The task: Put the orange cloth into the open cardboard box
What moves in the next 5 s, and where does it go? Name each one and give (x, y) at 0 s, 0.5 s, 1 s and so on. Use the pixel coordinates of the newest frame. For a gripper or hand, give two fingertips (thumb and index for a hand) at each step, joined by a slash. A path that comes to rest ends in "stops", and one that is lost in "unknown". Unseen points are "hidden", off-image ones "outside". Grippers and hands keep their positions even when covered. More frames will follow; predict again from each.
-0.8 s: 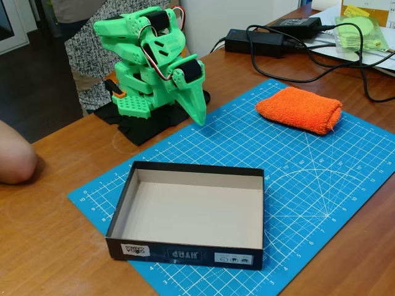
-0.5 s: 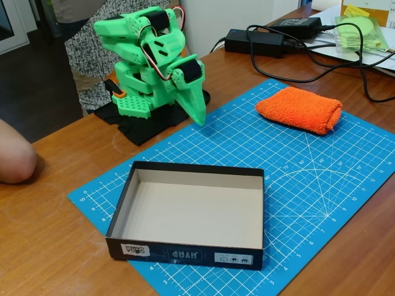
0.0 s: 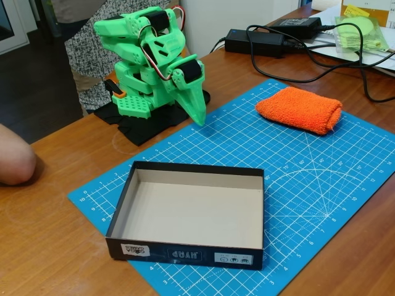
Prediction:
orange cloth: (300, 110) (300, 110) (301, 106) (303, 102) (300, 96) (299, 93) (301, 91) (308, 93) (302, 93) (240, 77) (192, 106)
human hand: outside outside outside (49, 184)/(68, 200) outside (44, 195)/(60, 200) (59, 190)/(75, 194) outside outside outside outside
gripper: (202, 124)/(202, 124) (202, 124)/(202, 124) (230, 91)/(243, 82) (281, 128)/(309, 127) (287, 95)/(314, 86) (266, 93)/(289, 83) (287, 109)/(302, 99) (299, 106)/(300, 105) (307, 80)/(308, 80) (227, 60)/(228, 60) (143, 85)/(143, 85)

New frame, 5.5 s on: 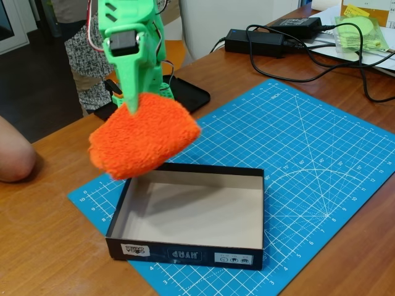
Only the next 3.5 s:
orange cloth: (144, 135) (159, 166) (166, 187) (163, 194) (164, 198) stops
gripper: (138, 123)/(138, 123) (154, 153)/(153, 152) (160, 172)/(160, 172) (156, 176)/(151, 175) (171, 153)/(167, 149) (208, 111)/(208, 111) (197, 130)/(197, 130) (195, 131)/(195, 131)

